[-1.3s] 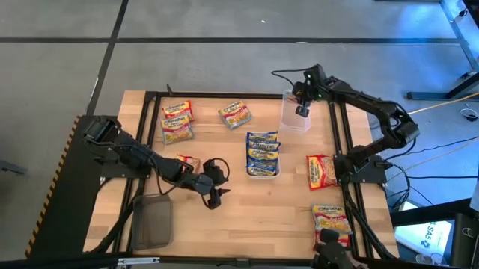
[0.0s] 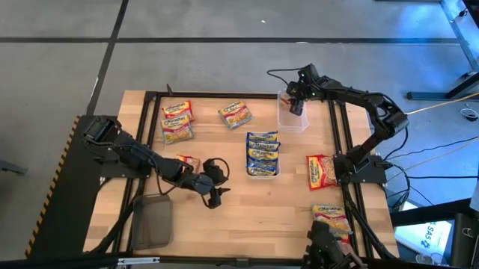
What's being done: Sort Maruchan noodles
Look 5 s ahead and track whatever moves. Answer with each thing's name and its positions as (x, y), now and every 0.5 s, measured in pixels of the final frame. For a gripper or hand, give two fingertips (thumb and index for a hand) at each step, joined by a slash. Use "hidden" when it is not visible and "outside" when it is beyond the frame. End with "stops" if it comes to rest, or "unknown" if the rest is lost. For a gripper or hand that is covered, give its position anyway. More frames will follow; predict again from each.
pale blue noodle packet: (177, 129) (177, 129) (177, 129) (177, 129) (177, 129) (178, 129) (193, 140) (215, 163) (230, 187) (238, 211) (244, 222)
robot's left gripper: (229, 180)/(230, 189) (229, 180)/(230, 190) (229, 180)/(231, 190) (223, 165)/(226, 173) (177, 124)/(184, 129) (174, 128)/(181, 133) (190, 139)/(197, 144) (218, 160)/(222, 166) (222, 189)/(224, 198) (229, 213)/(230, 223) (241, 232)/(241, 243)
robot's right gripper: (288, 101)/(291, 94) (288, 99)/(291, 90) (283, 99)/(287, 90) (271, 166)/(269, 156) (269, 183)/(267, 172) (269, 181)/(268, 171) (269, 180)/(268, 170) (268, 180)/(268, 170) (272, 199)/(269, 189) (275, 225)/(272, 215) (264, 226)/(265, 216)

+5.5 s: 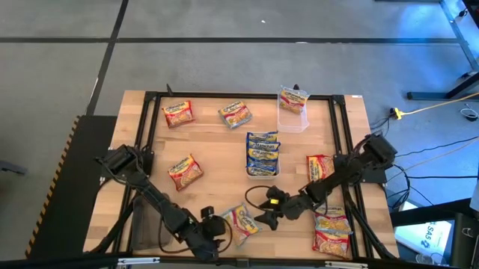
pale blue noodle packet: (241, 224) (243, 224) (245, 226) (246, 227) (251, 223) (272, 193) (290, 135) (299, 104) (299, 102) (296, 104) (295, 106)
hand on the right: outside outside outside outside outside outside outside outside (324, 262)/(326, 252) (317, 258)/(320, 247) (314, 256)/(318, 244)
robot's left gripper: (224, 229)/(225, 240) (227, 219)/(229, 229) (232, 221)/(235, 231) (234, 222)/(236, 232) (222, 225)/(223, 235) (218, 219)/(218, 230) (227, 201)/(225, 211) (224, 189)/(222, 199) (226, 187)/(226, 197) stops
robot's right gripper: (254, 218)/(259, 208) (248, 222)/(253, 212) (241, 227)/(245, 216) (241, 226)/(243, 219) (246, 225)/(247, 220) (271, 195)/(271, 190) (284, 128)/(286, 123) (292, 101)/(292, 97) (292, 106)/(292, 102) (289, 112)/(288, 109) (289, 112)/(288, 104)

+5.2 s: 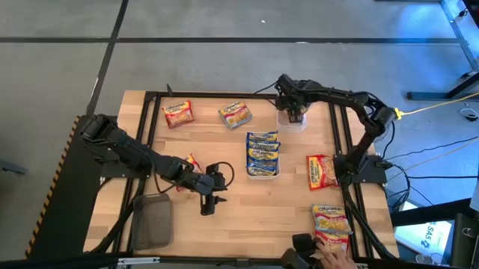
pale blue noodle packet: (332, 219) (332, 219) (332, 219) (332, 219) (332, 219) (328, 217) (321, 213) (302, 213) (275, 216) (265, 216) (263, 216)
hand on the right: (312, 256)/(317, 243) (313, 258)/(317, 244) (322, 266)/(323, 256) outside outside outside outside outside outside outside outside
robot's left gripper: (227, 191)/(227, 200) (228, 190)/(227, 200) (229, 187)/(229, 197) (230, 190)/(230, 200) (230, 204)/(230, 214) (233, 230)/(233, 240) (236, 233)/(235, 243) (236, 231)/(236, 241) (237, 230)/(237, 241) (248, 231)/(248, 242) (249, 223)/(251, 233)
robot's right gripper: (290, 110)/(289, 100) (291, 105)/(290, 95) (292, 103)/(293, 92) (302, 159)/(305, 149) (322, 204)/(326, 194) (338, 233)/(342, 223) (300, 212)/(305, 202) (304, 220)/(307, 209) (261, 224)/(263, 213) (274, 201)/(277, 190) (275, 211)/(277, 200)

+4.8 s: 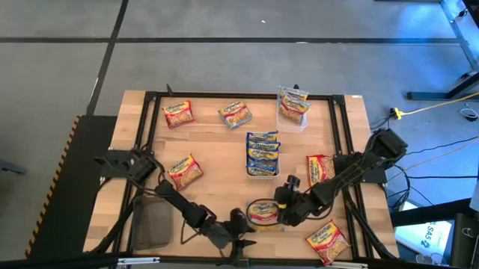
pale blue noodle packet: (264, 216) (261, 216) (260, 216) (258, 217) (257, 217) (257, 217) (256, 217) (256, 219) (255, 223) stops
robot's left gripper: (255, 233)/(256, 243) (242, 213)/(245, 223) (241, 225)/(243, 235) (243, 225)/(245, 235) (244, 221)/(246, 231) (248, 219)/(249, 229) (252, 217)/(252, 227) (251, 220)/(251, 230) (247, 226)/(247, 237) (236, 228)/(237, 239) (245, 222)/(246, 233)
robot's right gripper: (272, 204)/(276, 193) (277, 221)/(279, 210) (274, 215)/(276, 208) (270, 216)/(275, 207) (261, 216)/(267, 208) (258, 213)/(263, 205) (256, 218)/(260, 210) (255, 223)/(257, 214) (255, 223)/(256, 217) (259, 225)/(261, 218) (264, 225)/(267, 217)

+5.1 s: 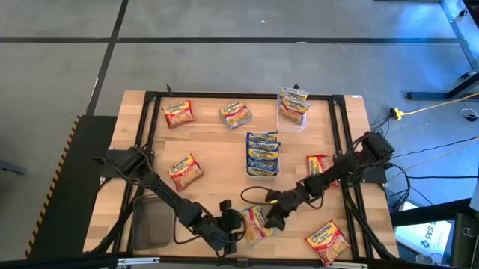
pale blue noodle packet: (257, 225) (257, 224) (256, 225) (254, 226) (252, 227) (251, 228) (251, 228) (254, 201) (263, 138) (281, 103) (291, 108)
robot's left gripper: (245, 221)/(247, 232) (245, 222)/(247, 233) (244, 223)/(246, 233) (244, 224)/(245, 234) (244, 224)/(245, 234) (243, 226)/(244, 236) (233, 226)/(234, 237) (224, 220)/(223, 232) (218, 179)/(218, 190) (213, 158)/(214, 167) (214, 152)/(216, 162)
robot's right gripper: (263, 225)/(266, 216) (262, 223)/(265, 215) (263, 222)/(266, 214) (259, 221)/(263, 213) (248, 230)/(252, 221) (248, 228)/(250, 222) (250, 229)/(250, 226) (257, 209)/(256, 205) (263, 137)/(263, 134) (289, 101)/(290, 98) (295, 113)/(296, 110)

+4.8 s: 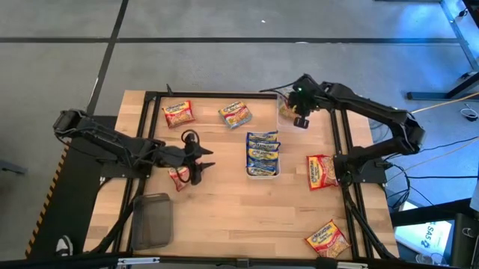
pale blue noodle packet: (290, 105) (291, 112) stops
pale blue noodle packet: (235, 114) (235, 114) (235, 114) (235, 114) (235, 115) (234, 116) (233, 117) (225, 137) (220, 173) (230, 210) (242, 227)
robot's left gripper: (214, 154)/(216, 163) (214, 152)/(216, 162) (214, 155)/(216, 164) (214, 155)/(216, 164) (221, 139)/(225, 147) (235, 112)/(240, 117) (231, 110)/(236, 114) (217, 129)/(221, 136) (219, 162)/(222, 171) (227, 195)/(229, 204) (249, 220)/(247, 230)
robot's right gripper: (295, 109)/(296, 106) (292, 116)/(292, 113) (291, 119)/(291, 115) (294, 117)/(296, 108) (283, 133)/(286, 123) (287, 146)/(291, 136) (285, 149)/(289, 139) (285, 152)/(288, 142) (284, 162)/(287, 151) (285, 193)/(287, 182) (279, 224)/(278, 212)

